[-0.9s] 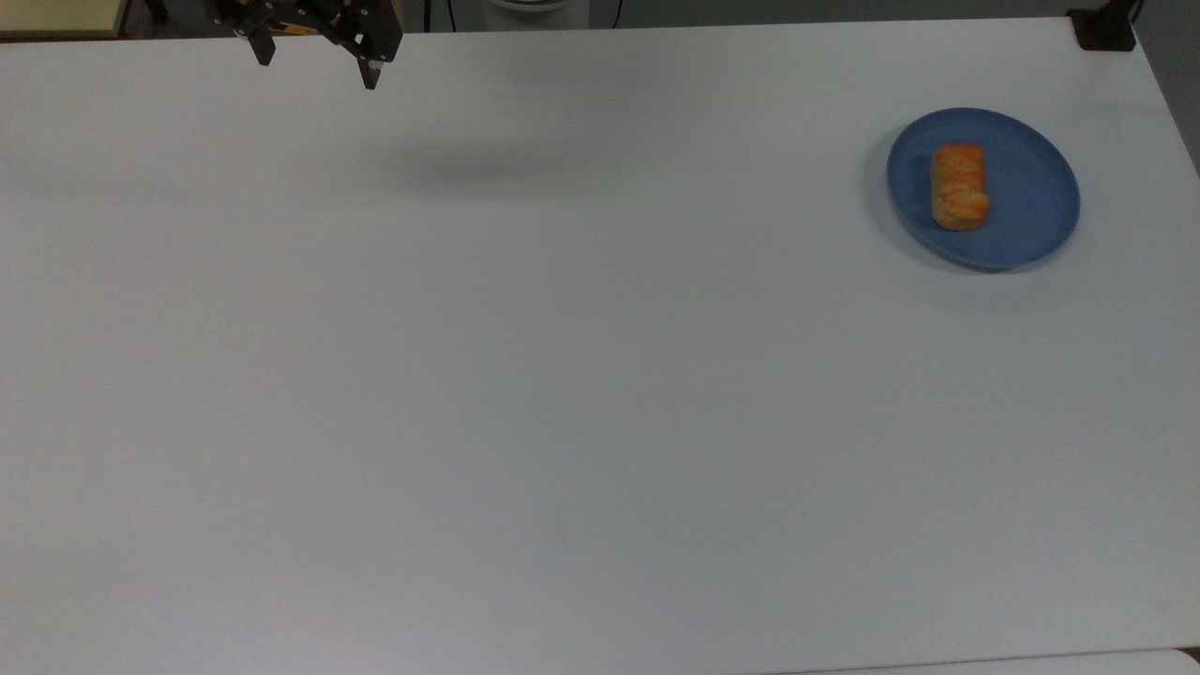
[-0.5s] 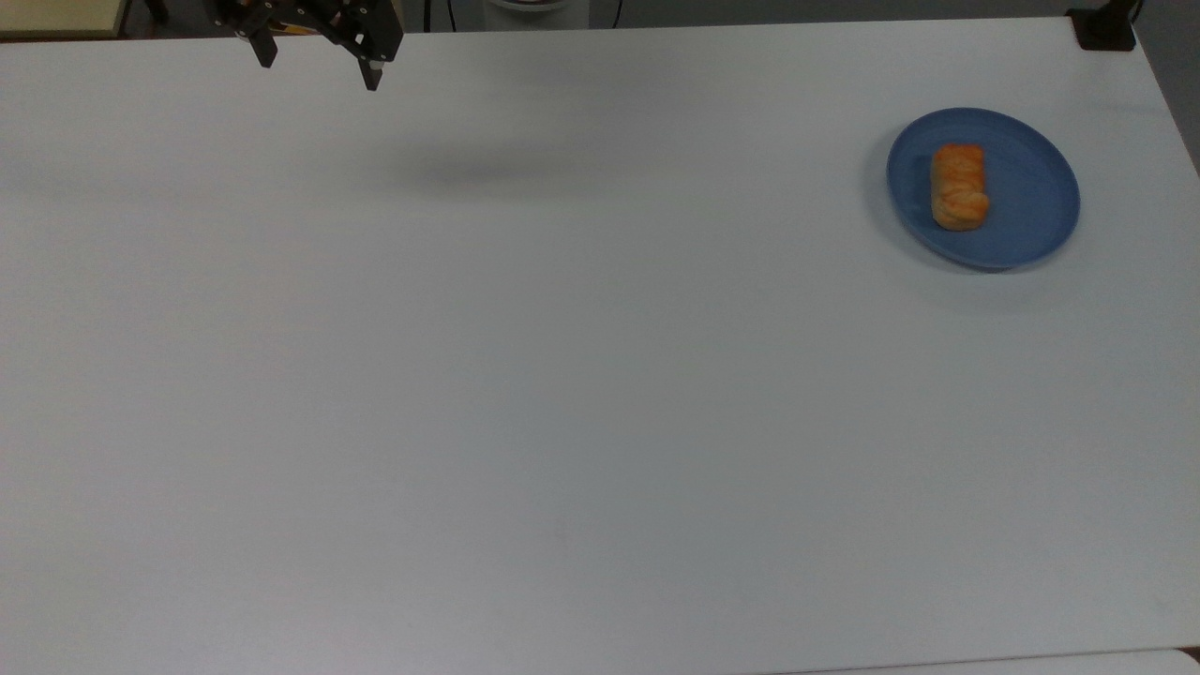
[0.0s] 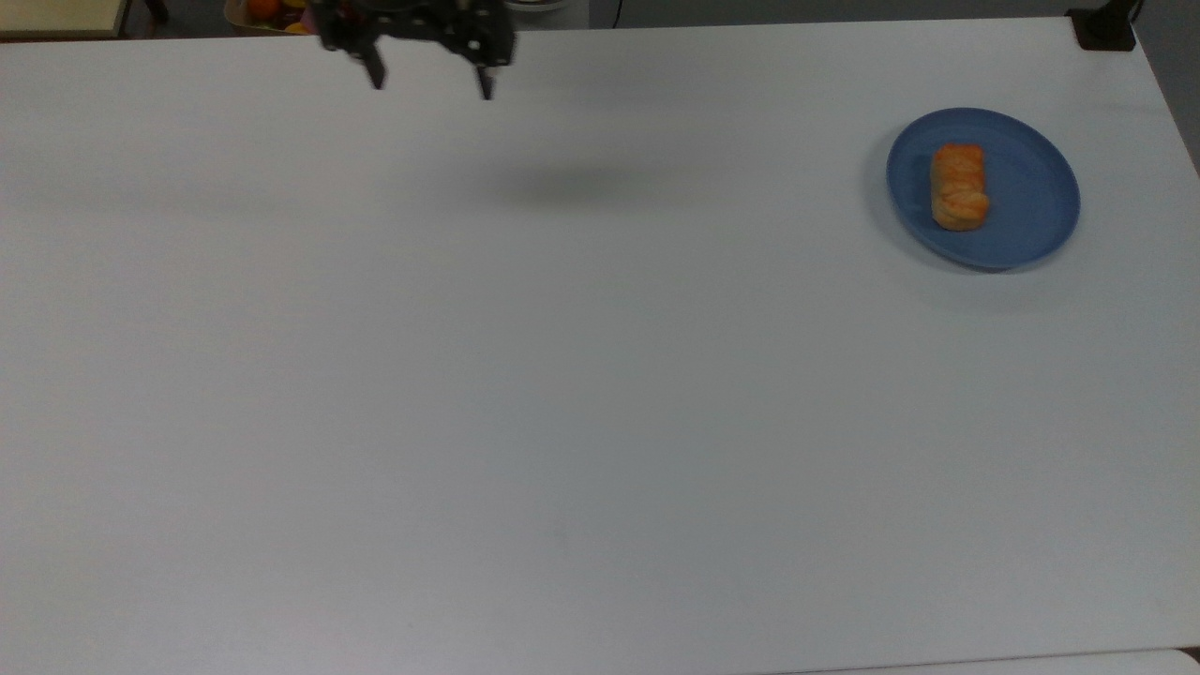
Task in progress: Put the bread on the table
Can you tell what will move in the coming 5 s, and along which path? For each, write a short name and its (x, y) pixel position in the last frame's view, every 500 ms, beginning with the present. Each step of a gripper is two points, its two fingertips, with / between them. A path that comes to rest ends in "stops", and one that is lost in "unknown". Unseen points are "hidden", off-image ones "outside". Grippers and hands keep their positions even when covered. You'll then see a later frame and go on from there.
golden bread roll: (960, 186) (960, 186) (960, 186) (960, 186) (960, 186) (982, 158) (959, 59) (805, 6) (555, 19) (415, 90) (407, 168)
black two-finger gripper: (379, 88)/(487, 99) (668, 76)/(775, 80) (901, 108)/(1001, 107) (918, 173)/(1002, 177) (928, 197)/(988, 195) (965, 168)/(1003, 163) (949, 63)/(981, 55) outside (422, 32)/(450, 28) (396, 93)/(426, 95) (389, 173)/(418, 178)

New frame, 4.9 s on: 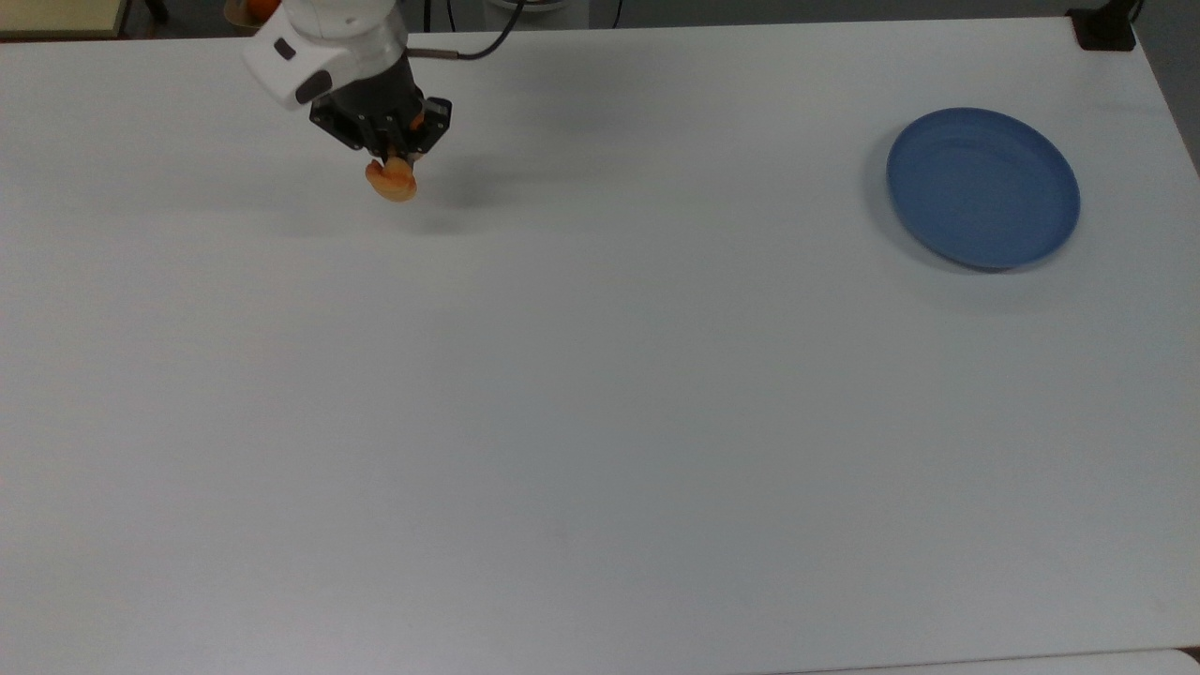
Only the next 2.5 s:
golden bread roll: (399, 156) (436, 216) (445, 216) (453, 215) stops
black two-finger gripper: (381, 161)/(411, 167) (421, 221)/(449, 223) (403, 223)/(463, 228) (389, 221)/(474, 228) (391, 193)/(481, 202) (388, 113)/(491, 131)

